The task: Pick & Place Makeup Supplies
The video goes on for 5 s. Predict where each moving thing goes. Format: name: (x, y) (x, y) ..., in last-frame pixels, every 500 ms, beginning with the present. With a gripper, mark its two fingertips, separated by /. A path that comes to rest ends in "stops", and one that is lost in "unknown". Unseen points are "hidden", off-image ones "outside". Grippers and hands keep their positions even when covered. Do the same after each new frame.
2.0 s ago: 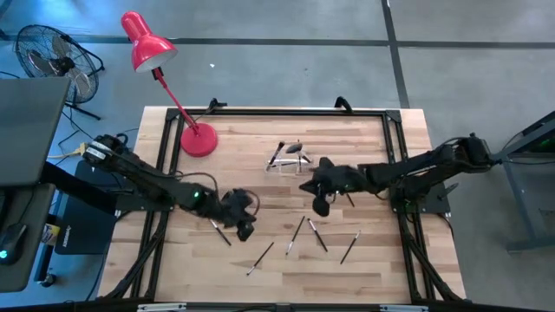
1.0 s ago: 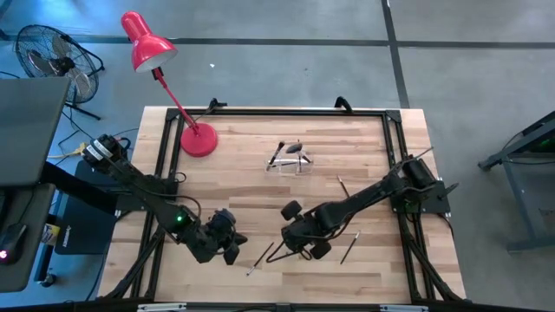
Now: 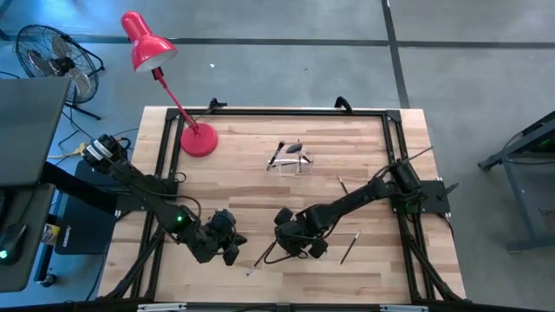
black makeup brush with pale bristles: hidden hidden hidden hidden (290, 233) (290, 233) (290, 230) (290, 227) (290, 223) stops
robot's left gripper: (246, 241)/(246, 241) (246, 241)/(246, 241) (246, 240)/(246, 240) (246, 240)/(246, 240) (246, 240)/(246, 240) (246, 240)/(246, 240) (248, 235)/(248, 235) (262, 218)/(264, 223) (264, 213)/(264, 220) stops
robot's right gripper: (296, 240)/(292, 237) (300, 235)/(298, 233) (290, 236)/(290, 235) (289, 234)/(289, 233) (286, 229)/(286, 229) (297, 232)/(297, 228) (302, 231)/(302, 226) (302, 224)/(302, 223) (302, 222)/(302, 222) (297, 222)/(297, 221) (297, 222)/(297, 221)

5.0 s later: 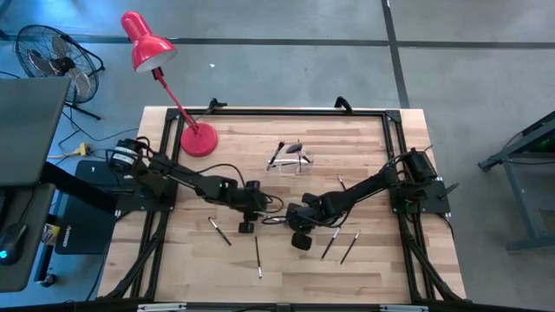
robot's right gripper: (297, 222)/(297, 221) (295, 220)/(295, 219) (294, 219)/(294, 219) (294, 219)/(294, 219) (291, 215)/(292, 214) (290, 217)/(291, 212) (288, 218)/(289, 208) (297, 220)/(297, 209) (298, 217)/(298, 213) (292, 218)/(292, 213) (289, 217)/(290, 211)

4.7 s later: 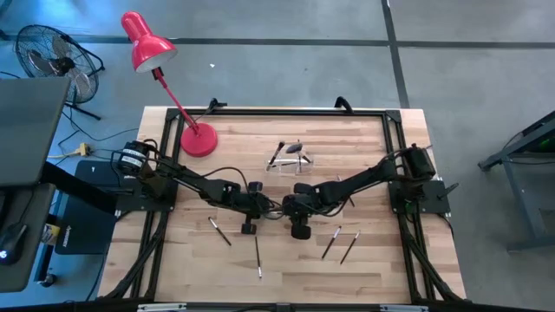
black makeup brush with pale bristles: (285, 211) (285, 211) (285, 211) (289, 210) (308, 208) (315, 184) (309, 154) (300, 147) (292, 147) (296, 153) (299, 156)
robot's left gripper: (266, 212)/(266, 212) (266, 213)/(266, 213) (268, 211)/(267, 212) (272, 203)/(271, 209) (264, 192)/(264, 198) (270, 185)/(271, 190) (275, 186)/(275, 191) (269, 169)/(269, 173) stops
robot's right gripper: (290, 219)/(290, 213) (289, 216)/(290, 213) (290, 215)/(290, 215) (294, 216)/(294, 215) (313, 215)/(313, 215) (320, 191)/(321, 191) (313, 163)/(313, 162) (296, 154)/(296, 154) stops

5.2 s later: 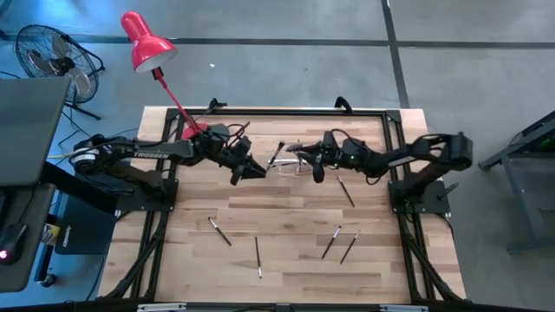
robot's left gripper: (266, 173)/(266, 176) (263, 184)/(264, 188) (228, 192)/(234, 194) (199, 212)/(206, 211) (206, 213)/(212, 212) (204, 218)/(210, 216) (205, 219)/(211, 217) (206, 219)/(212, 217) (212, 217)/(212, 217) (219, 211)/(219, 211) (237, 189)/(237, 189)
robot's right gripper: (298, 153)/(299, 149) (306, 173)/(306, 171) (309, 191)/(309, 191) (310, 202)/(310, 202) stops

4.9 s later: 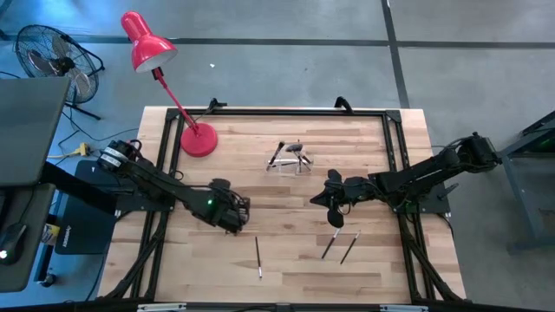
robot's left gripper: (232, 196)/(232, 196) (256, 170)/(256, 170) (287, 142)/(287, 142) (278, 133)/(278, 133) (280, 142)/(280, 142) (282, 142)/(282, 142) (281, 140)/(282, 143) (282, 141)/(282, 145) (286, 162)/(287, 165) (263, 189)/(266, 191) (258, 202)/(260, 204)
robot's right gripper: (310, 201)/(310, 201) (310, 201)/(310, 201) (310, 193)/(310, 193) (312, 181)/(312, 181) (313, 175)/(313, 175) (313, 176)/(313, 176) (313, 175)/(313, 175) (312, 179)/(312, 179) (310, 192)/(310, 192) (311, 196)/(311, 196) (313, 198)/(313, 198)

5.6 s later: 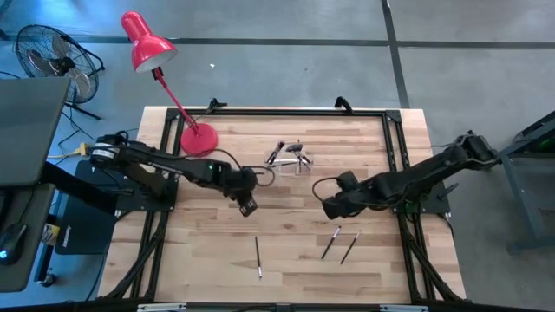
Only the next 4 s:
robot's right gripper: (335, 200)/(335, 200) (354, 228)/(354, 228) (361, 234)/(361, 234) (357, 234)/(359, 234) (354, 236)/(361, 236) (352, 238)/(358, 238) (353, 237)/(354, 237) (351, 231)/(351, 231) (347, 231)/(347, 231)

